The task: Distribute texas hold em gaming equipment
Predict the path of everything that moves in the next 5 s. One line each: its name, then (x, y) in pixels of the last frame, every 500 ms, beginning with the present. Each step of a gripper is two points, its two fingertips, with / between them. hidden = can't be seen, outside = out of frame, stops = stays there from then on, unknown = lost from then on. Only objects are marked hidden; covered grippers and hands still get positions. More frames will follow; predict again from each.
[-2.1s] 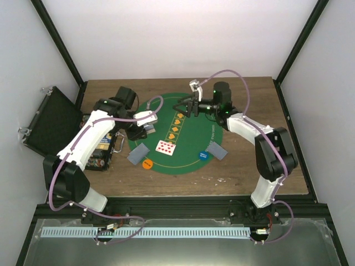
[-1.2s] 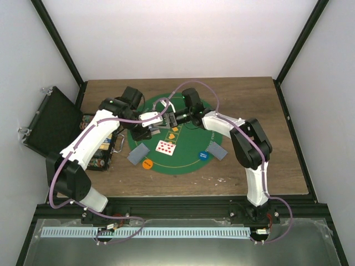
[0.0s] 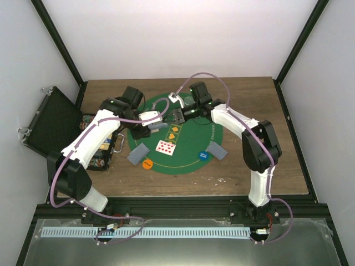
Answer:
blue-backed card deck: (151, 128) (146, 126) (141, 123) (141, 122) (141, 122) (141, 122) (141, 122) (144, 124) (149, 126) stops
red card with many pips: (158, 125) (169, 115) (170, 119) (168, 133) (169, 138) stops
robot's left gripper: (146, 128)/(149, 136) (139, 126)/(143, 134) (135, 124)/(139, 132) (134, 124)/(139, 131) (134, 124)/(139, 131) (134, 124)/(139, 131) (134, 124)/(139, 131) (136, 125)/(140, 132) (143, 126)/(147, 134) stops
robot's right gripper: (163, 121)/(163, 121) (177, 107)/(177, 107) (169, 117)/(169, 117) (172, 138)/(172, 138) (174, 141)/(174, 141) (175, 144)/(173, 141) (178, 145)/(173, 136) (172, 105)/(180, 89) (157, 117)/(159, 114) (150, 121)/(151, 118) (150, 123)/(152, 121)

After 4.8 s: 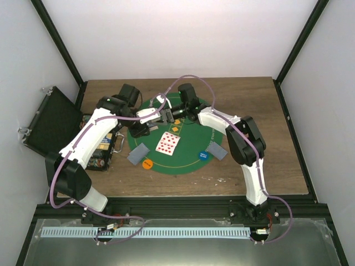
blue-backed card deck: (150, 126) (150, 125) (149, 125) (148, 124) (145, 123) (142, 121) stops
red card with few pips: hidden hidden (152, 122) (159, 117) (176, 102) (182, 105) (169, 122) (172, 129) stops
robot's left gripper: (145, 126)/(148, 134) (144, 125)/(148, 132) (143, 125)/(147, 132) (142, 125)/(146, 133) (138, 124)/(142, 131) (136, 123)/(141, 130) stops
robot's right gripper: (149, 123)/(150, 121) (153, 121)/(154, 119) (156, 119)/(157, 118) (160, 115)/(160, 115) (186, 96)/(186, 96) (185, 100)/(185, 100) (172, 123)/(172, 123) (176, 132)/(176, 132) (177, 132)/(177, 131) (181, 134)/(177, 128) (178, 122)/(179, 106)

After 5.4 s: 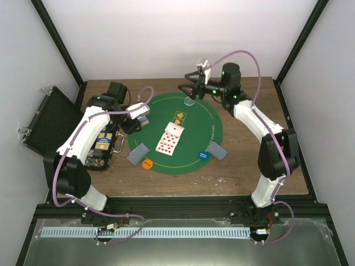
blue-backed card deck: (141, 121) (145, 120) (148, 120) (152, 120) (151, 120) (146, 120) (145, 120) (145, 120) (145, 120) (146, 120) (150, 120)
blue-backed playing card: hidden hidden hidden (154, 117) (158, 116) (173, 106) (177, 117) stops
robot's left gripper: (136, 123)/(141, 130) (146, 123)/(150, 131) (147, 123)/(150, 130) (146, 121)/(150, 129) (145, 121)/(149, 129) (139, 121)/(143, 128) (138, 121)/(143, 128) (138, 121)/(143, 128) (138, 121)/(143, 128) (140, 122)/(144, 129) (144, 121)/(148, 128)
robot's right gripper: (178, 88)/(184, 78) (159, 111)/(162, 110) (152, 115)/(154, 114) (154, 116)/(156, 115) (159, 113)/(159, 113) (180, 100)/(180, 100) (182, 117)/(182, 117) (182, 116)/(182, 116) (181, 118)/(184, 119) (179, 100)/(189, 99) (153, 116)/(154, 116)

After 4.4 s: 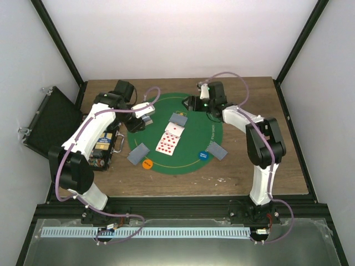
blue-backed playing card: hidden hidden hidden (151, 115) (181, 155) (182, 176) (182, 177) (182, 167) (182, 141) (182, 116) (183, 108)
robot's right gripper: (182, 103)/(193, 103) (155, 114)/(156, 113) (149, 116)/(150, 115) (153, 114)/(154, 113) (159, 111)/(159, 111) (177, 113)/(180, 112) (177, 169)/(185, 162) (179, 174)/(182, 172) (179, 162)/(179, 162) (186, 97)/(186, 97) (184, 104)/(184, 104)

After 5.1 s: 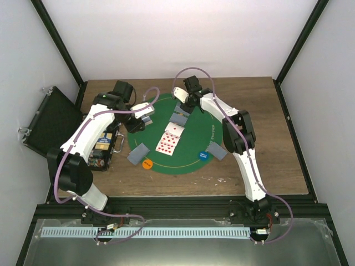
blue-backed card deck: (145, 120) (145, 120) (145, 120) (145, 120) (145, 120) (168, 158) (180, 176) (181, 180) stops
robot's left gripper: (139, 122)/(143, 129) (139, 122)/(143, 129) (139, 122)/(143, 129) (139, 122)/(143, 129) (139, 122)/(144, 129) (165, 158)/(166, 167) (179, 173)/(178, 181) (179, 178)/(177, 189) (179, 175)/(175, 194) (170, 123)/(177, 142) (90, 102)/(111, 102)
robot's right gripper: (184, 105)/(184, 105) (181, 106)/(181, 106) (184, 107)/(184, 107) (184, 107)/(184, 106) (184, 107)/(187, 102) (205, 84)/(215, 79) (205, 98)/(215, 92) (205, 98)/(215, 92) (205, 98)/(215, 92) (238, 91)/(256, 89) (243, 114)/(264, 113)

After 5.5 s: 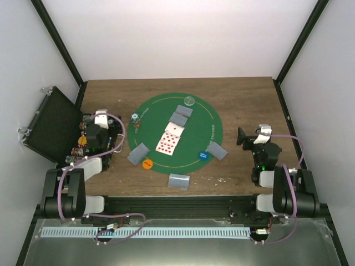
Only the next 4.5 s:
robot's left gripper: (98, 117)/(118, 116) (105, 123)/(125, 123) stops
robot's right gripper: (240, 127)/(260, 127) (235, 126)/(255, 123) stops

